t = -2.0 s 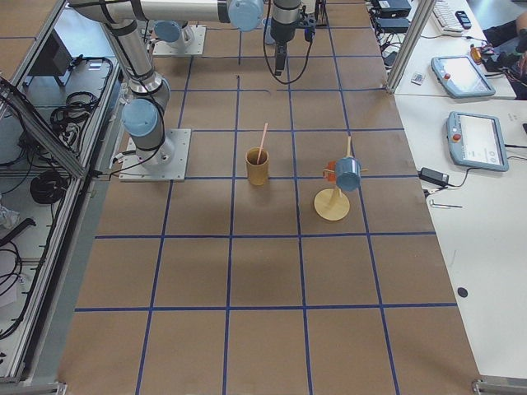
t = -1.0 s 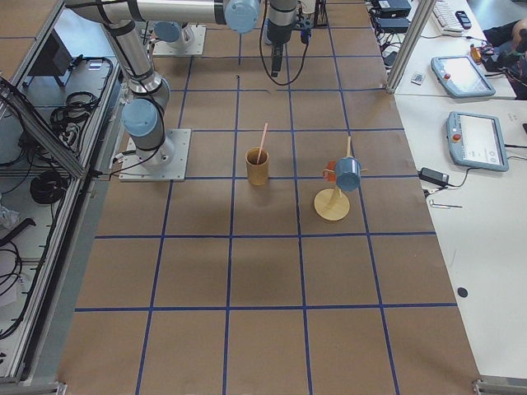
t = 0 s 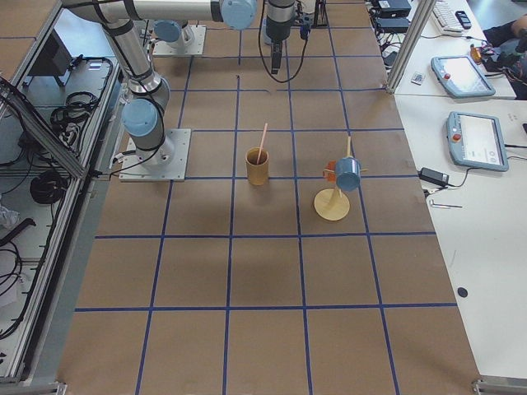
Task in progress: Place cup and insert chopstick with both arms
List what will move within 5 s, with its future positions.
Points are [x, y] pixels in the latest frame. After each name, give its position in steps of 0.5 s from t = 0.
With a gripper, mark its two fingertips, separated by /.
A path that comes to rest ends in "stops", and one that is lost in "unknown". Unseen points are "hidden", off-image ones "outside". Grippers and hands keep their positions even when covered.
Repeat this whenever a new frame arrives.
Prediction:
robot's left gripper: outside outside outside outside outside outside outside/[277, 1] [274, 3]/[275, 12] [270, 12]/[271, 20] [269, 20]/[270, 24] [273, 22]/[273, 22]
robot's right gripper: [275, 56]/[274, 74] [275, 56]/[275, 74] [275, 56]/[275, 73] [274, 57]/[273, 75] [273, 59]/[272, 77] [273, 78]/[271, 93] [276, 114]/[267, 130] [284, 118]/[270, 133] [287, 125]/[271, 139] [287, 125]/[268, 136] [276, 126]/[261, 133]

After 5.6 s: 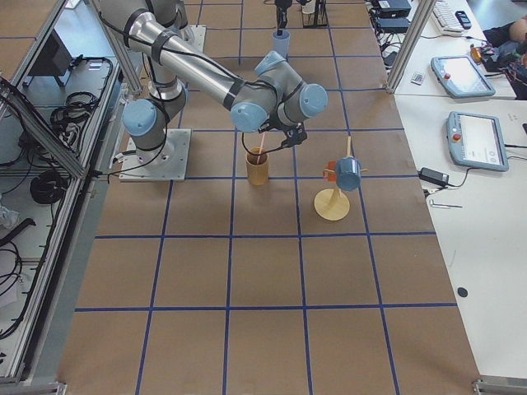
pink chopstick: [261, 151] [260, 151] [266, 151] [270, 149] [268, 143] [268, 125] [281, 89] [296, 56] hidden hidden hidden
tan wooden cup: [257, 167] [257, 167] [269, 167] [281, 169] stops
light blue cup: [281, 44] [285, 60] [287, 71] [287, 74] hidden hidden hidden [287, 78] stops
robot's left gripper: [280, 35]/[280, 36] [285, 56]/[285, 56] [285, 62]/[286, 63] [284, 67]/[285, 67] [287, 62]/[289, 66] [295, 33]/[300, 42] [291, 1]/[293, 11] outside/[284, 2] stops
robot's right gripper: [270, 125]/[258, 131] [267, 128]/[259, 132] [263, 127]/[261, 128] [260, 124]/[258, 125] [258, 113]/[256, 114] [262, 93]/[260, 94] [275, 57]/[272, 58] [297, 20]/[295, 20] [306, 10]/[304, 11] [304, 13]/[301, 13] [299, 15]/[297, 16]

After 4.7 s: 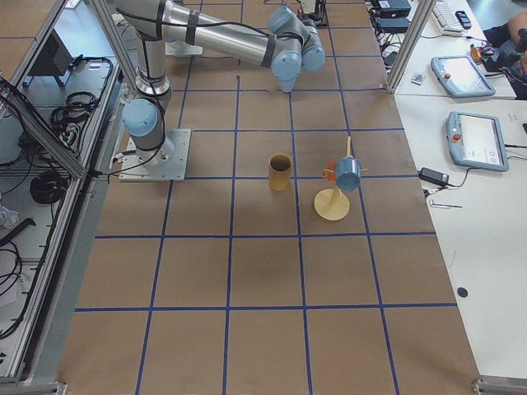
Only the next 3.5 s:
robot's right gripper: [301, 14]/[299, 14] [299, 18]/[297, 19] [296, 23]/[294, 24] [297, 24]/[293, 24] [305, 23]/[288, 23] [306, 37]/[285, 44] [306, 50]/[288, 63] [292, 63]/[286, 80]

